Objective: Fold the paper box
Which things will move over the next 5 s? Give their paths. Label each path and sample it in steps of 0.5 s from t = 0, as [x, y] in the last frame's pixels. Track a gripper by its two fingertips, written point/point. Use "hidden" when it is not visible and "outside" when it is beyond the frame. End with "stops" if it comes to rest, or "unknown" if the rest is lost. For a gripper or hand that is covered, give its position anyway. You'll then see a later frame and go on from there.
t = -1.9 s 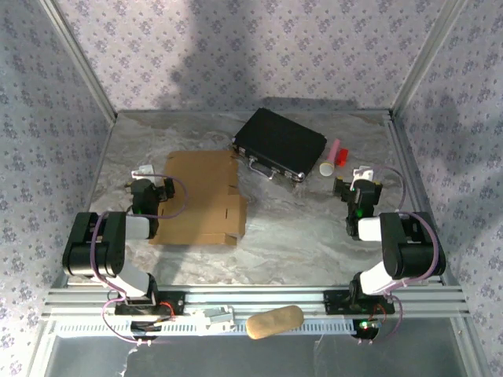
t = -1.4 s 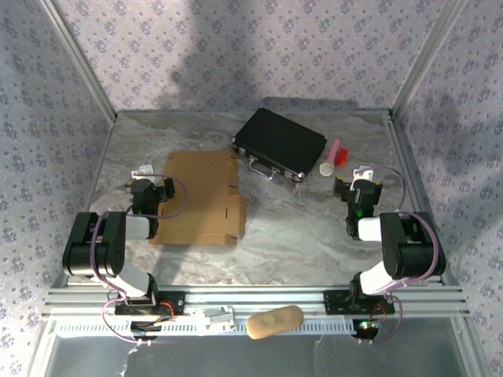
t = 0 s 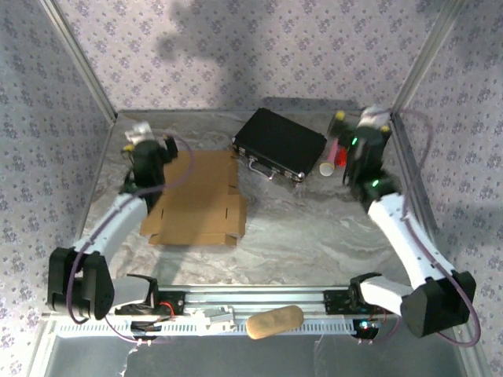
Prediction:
brown cardboard box: [197, 200] [197, 200] [197, 200] [197, 200] [197, 192] [194, 168] [196, 162] [197, 160] [198, 162] [208, 158] [230, 148]
robot's left gripper: [133, 147]/[162, 138] [170, 226]/[179, 211] [182, 251]/[185, 234] [185, 244]/[185, 231] [184, 233]/[184, 233] [176, 187]/[176, 186] [169, 154]/[170, 153] [175, 156]/[175, 156] [176, 158]/[176, 158] [166, 146]/[181, 115] [134, 109]/[148, 79]
robot's right gripper: [343, 117]/[375, 127] [282, 176]/[307, 181] [264, 201]/[287, 203] [262, 203]/[282, 206] [261, 205]/[279, 208] [239, 192]/[254, 187] [223, 171]/[234, 153] [203, 170]/[209, 153] [197, 172]/[200, 164] [204, 155]/[204, 155] [253, 136]/[254, 136]

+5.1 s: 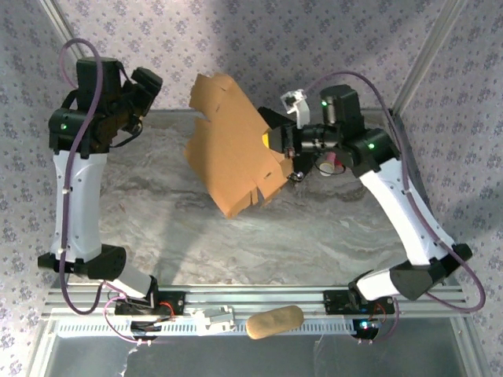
brown cardboard box: [235, 146] [253, 197] [257, 197] [251, 202] [251, 207] [252, 206] [253, 207] [254, 208] [256, 208] [259, 202] [272, 193]
robot's left gripper: [140, 113]/[154, 84] [179, 146]/[196, 128] [192, 167]/[210, 155] [199, 145]/[214, 134] [211, 146]/[222, 134] [193, 155]/[207, 146] [189, 171]/[206, 173] [204, 165]/[219, 171] [215, 170]/[216, 171] [216, 173]/[216, 173] [223, 172]/[223, 172]
robot's right gripper: [263, 139]/[264, 139] [288, 171]/[288, 170] [292, 168]/[292, 168] [281, 172]/[281, 172] [276, 172]/[277, 171] [275, 168]/[276, 167] [272, 167]/[273, 166] [273, 167]/[273, 167] [273, 167]/[273, 167] [269, 166]/[282, 149] [273, 151]/[289, 162]

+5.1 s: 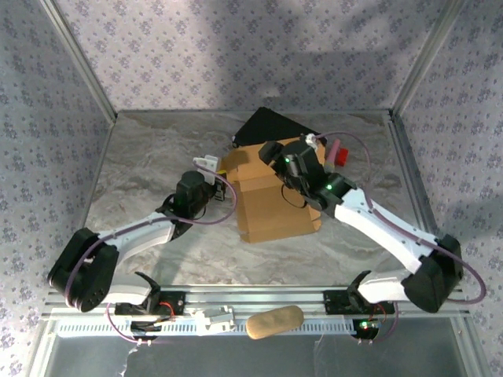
brown cardboard box: [274, 191] [273, 190] [273, 191] [275, 196] [277, 199] [278, 201] [278, 201] [280, 201] [282, 202] stops
robot's left gripper: [223, 172]/[224, 172] [222, 173]/[223, 173] [222, 173]/[223, 173] [221, 176]/[222, 177] [201, 166]/[215, 163] [230, 176]/[240, 166] [239, 173]/[247, 165] [241, 173]/[247, 167] [210, 193]/[214, 189] [229, 193]/[231, 190] [223, 185]/[225, 181]
robot's right gripper: [266, 149]/[282, 164] [269, 135]/[274, 151] [268, 138]/[270, 148] [270, 150]/[270, 150] [274, 162]/[274, 163] [273, 159]/[273, 159] [273, 159]/[273, 160] [275, 161]/[275, 161] [289, 158]/[289, 158] [294, 158]/[294, 158] [296, 155]/[296, 156]

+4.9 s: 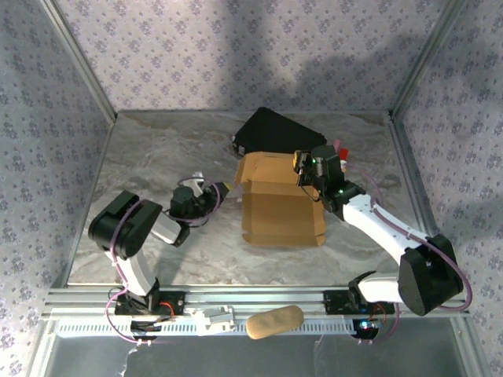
brown cardboard box: [284, 199] [287, 205] [290, 208] [295, 208] [300, 211] [304, 214] [305, 218] stops
robot's left gripper: [228, 189]/[230, 186] [216, 180]/[221, 177] [228, 192]/[231, 192] [245, 192]/[249, 194] [249, 193]/[256, 198] [252, 194]/[260, 200] [255, 198]/[264, 205] [259, 203]/[267, 209] [260, 202]/[267, 207] [261, 202]/[267, 206] [264, 199]/[269, 202]
robot's right gripper: [296, 155]/[296, 156] [287, 164]/[287, 164] [287, 167]/[287, 167] [289, 165]/[289, 166] [289, 166]/[289, 167] [290, 169]/[290, 169] [299, 173]/[299, 173] [299, 176]/[299, 176] [299, 180]/[299, 180] stops

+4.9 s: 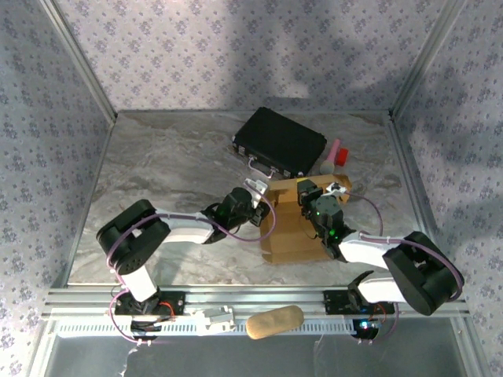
brown cardboard box: [304, 219] [304, 217] [305, 216] [303, 215] [293, 212] [279, 206] [279, 207] [279, 207] [276, 207] [270, 199] [270, 197]
robot's left gripper: [264, 199]/[269, 203] [265, 196]/[269, 198] [267, 193]/[270, 195] [267, 191]/[268, 192] [258, 187]/[258, 187] [244, 182]/[245, 182] [244, 183]/[245, 183] [244, 183]/[245, 184] [241, 183]/[242, 183] [231, 178]/[232, 178] [231, 175]/[232, 175]
robot's right gripper: [299, 180]/[299, 180] [301, 179]/[301, 180] [303, 179]/[303, 179] [302, 178]/[302, 179] [296, 166]/[298, 181] [316, 158]/[320, 173] [315, 163]/[320, 177] [313, 162]/[318, 176] [304, 159]/[310, 173] [304, 184]/[313, 191] [301, 185]/[310, 192]

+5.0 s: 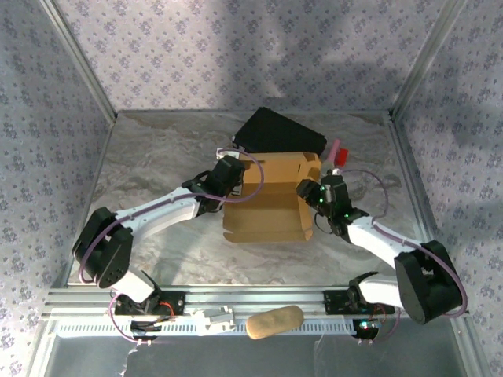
brown cardboard box: [270, 197] [263, 192] [256, 186] [250, 181] [244, 178] [243, 176] [239, 175] [239, 174] [243, 171] [247, 171] [249, 172]
robot's left gripper: [231, 175]/[232, 175] [230, 174]/[231, 174] [228, 174]/[229, 174] [204, 162]/[205, 162] [207, 156]/[208, 156] stops
robot's right gripper: [301, 185]/[310, 192] [295, 177]/[301, 181] [285, 176]/[291, 180] [286, 160]/[295, 161] [301, 147]/[306, 147] [290, 151]/[293, 150] [279, 153]/[283, 150] [274, 152]/[280, 148] [276, 150]/[282, 147] [271, 150]/[280, 146] [278, 148]/[278, 148]

